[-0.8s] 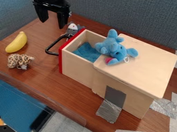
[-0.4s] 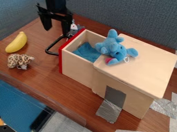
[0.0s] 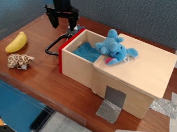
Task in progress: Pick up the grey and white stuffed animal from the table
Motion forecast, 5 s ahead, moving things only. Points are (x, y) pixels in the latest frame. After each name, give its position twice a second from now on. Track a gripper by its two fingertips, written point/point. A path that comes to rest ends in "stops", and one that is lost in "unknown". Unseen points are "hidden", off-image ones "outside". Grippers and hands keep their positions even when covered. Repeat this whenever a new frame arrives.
grey and white stuffed animal: (73, 30) (72, 31) (72, 31) (71, 31) (70, 31) (56, 34) (38, 41) (35, 43) (33, 44) stops
black robot gripper: (55, 28)/(72, 30) (57, 31)/(73, 33) (58, 35)/(72, 36) (58, 38)/(68, 40) (59, 39)/(64, 41) (46, 32)/(50, 33) (38, 21)/(41, 21) (47, 9)/(54, 9) (46, 8)/(57, 9) (30, 23)/(44, 25) (14, 38)/(31, 41)

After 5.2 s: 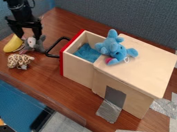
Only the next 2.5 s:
grey and white stuffed animal: (33, 44) (35, 45) (34, 45) (32, 42) (27, 21) (53, 19)
black robot gripper: (20, 38)/(37, 40) (27, 39)/(44, 42) (21, 44)/(38, 48) (23, 43)/(33, 46) (20, 24)/(28, 24) (45, 21)/(54, 22)

